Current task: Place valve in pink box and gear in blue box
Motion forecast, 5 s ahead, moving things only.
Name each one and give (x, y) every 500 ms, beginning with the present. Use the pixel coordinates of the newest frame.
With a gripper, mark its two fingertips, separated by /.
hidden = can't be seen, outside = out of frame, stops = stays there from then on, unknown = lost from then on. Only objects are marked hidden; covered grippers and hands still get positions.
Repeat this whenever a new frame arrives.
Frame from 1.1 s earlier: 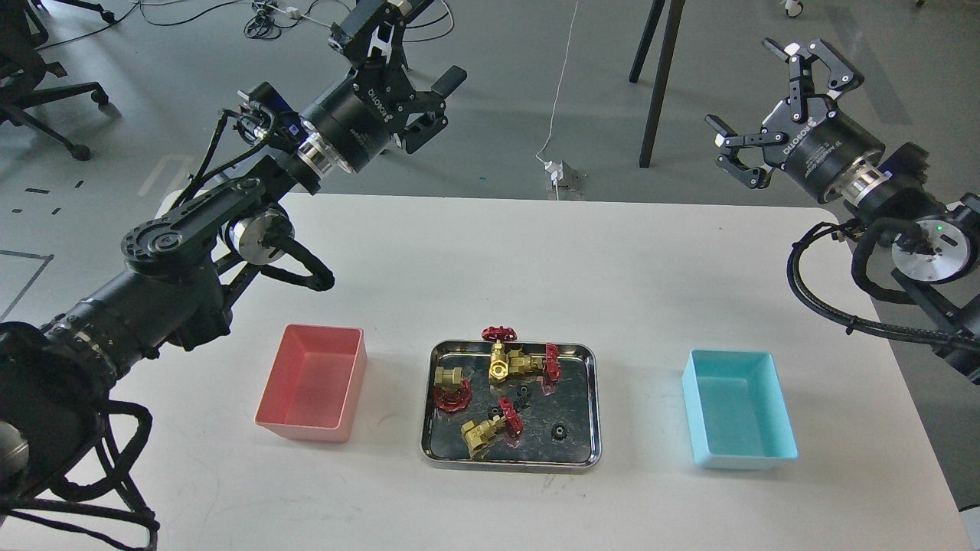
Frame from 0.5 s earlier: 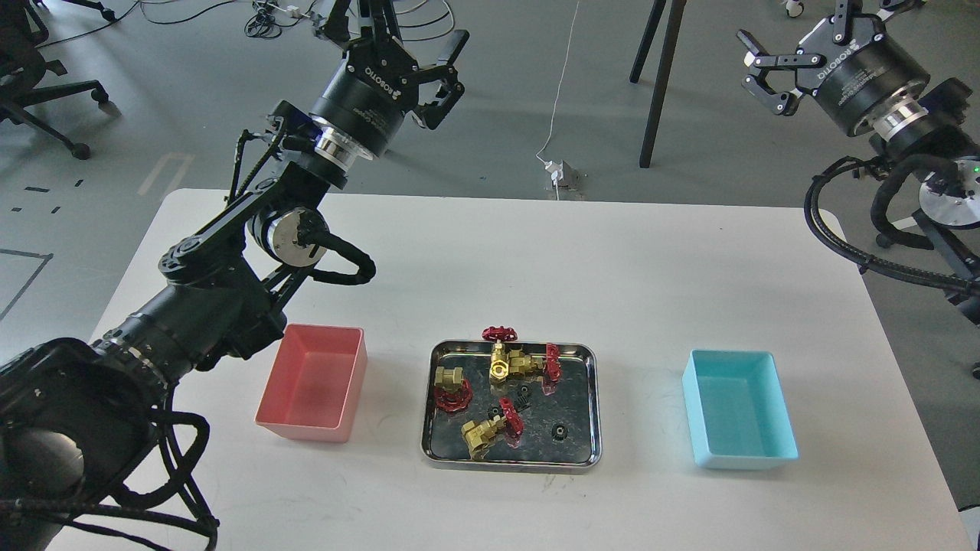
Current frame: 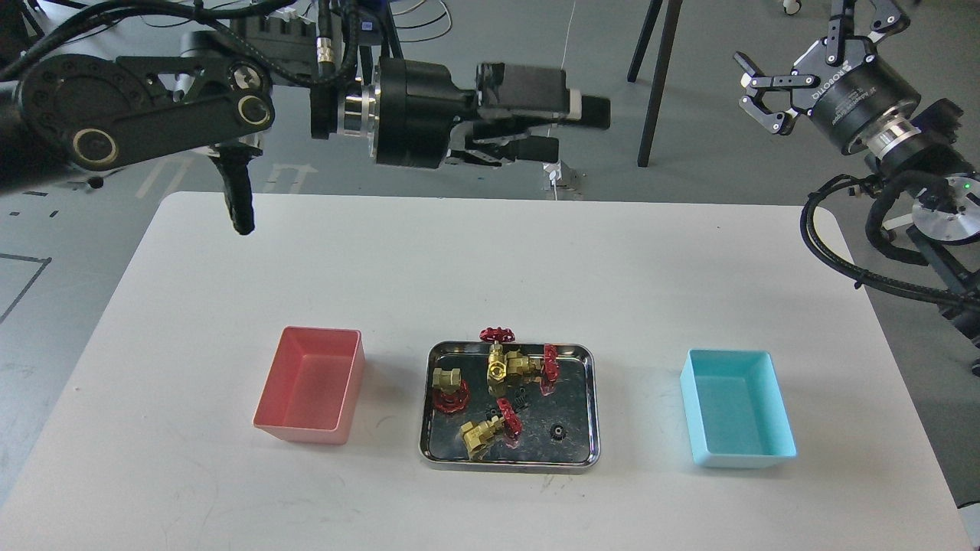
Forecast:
brass valve with red handwheel: (450, 389) (450, 389) (450, 389) (450, 389) (451, 384) (428, 359) (356, 325) (314, 345) (306, 363) (332, 375) (332, 375)
robot's left gripper: (591, 128)/(545, 158) (468, 390)/(443, 339) (453, 389)/(429, 343) (452, 390)/(436, 359) (450, 379)/(447, 374) (448, 319)/(446, 316) (349, 318)/(346, 315) (309, 338)/(307, 336) (302, 356)/(297, 350) (324, 373)/(302, 350) (336, 221)/(298, 207)
robot's right gripper: outside/(737, 51) outside/(688, 43) (740, 5)/(686, 70) (747, 19)/(692, 82) (747, 33)/(694, 94) outside/(709, 37) outside outside/(717, 28) outside/(716, 46) outside/(721, 57) outside/(679, 58)

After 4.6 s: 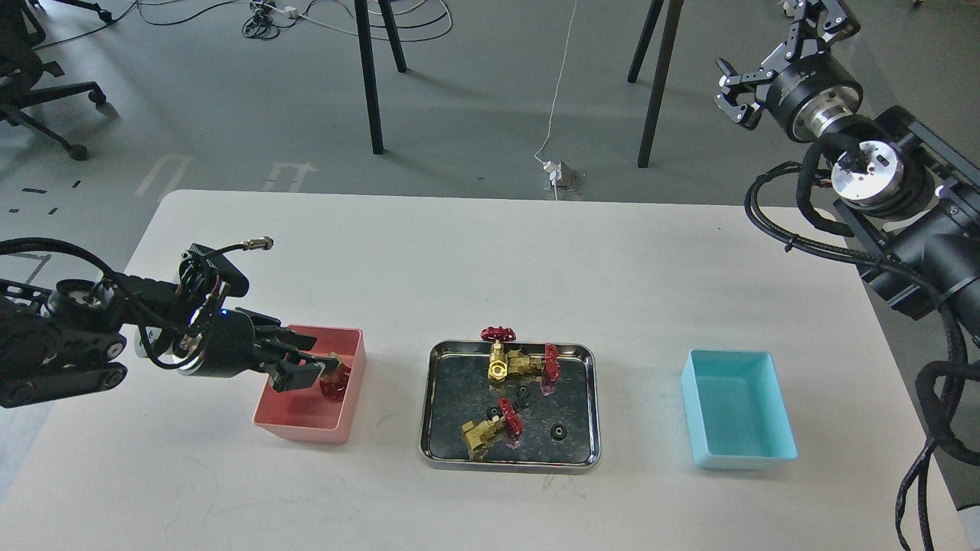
small black gear: (559, 432) (559, 432) hidden hidden hidden hidden hidden hidden hidden hidden (736, 413)
robot's left gripper: (326, 370)/(298, 343) (347, 101)/(318, 120) outside outside/(421, 30) outside/(438, 54) outside/(446, 67) outside/(448, 73) outside/(451, 78) outside/(461, 80) (447, 5)/(494, 88) (441, 4)/(484, 86)
robot's right gripper: outside/(719, 57) (593, 79)/(613, 136) (552, 351)/(592, 321) (533, 449)/(552, 415) (544, 447)/(561, 415) (547, 445)/(562, 417) (549, 444)/(562, 422) (553, 436)/(556, 430) (587, 361)/(590, 357) (733, 377)/(747, 368) (718, 370)/(770, 346)

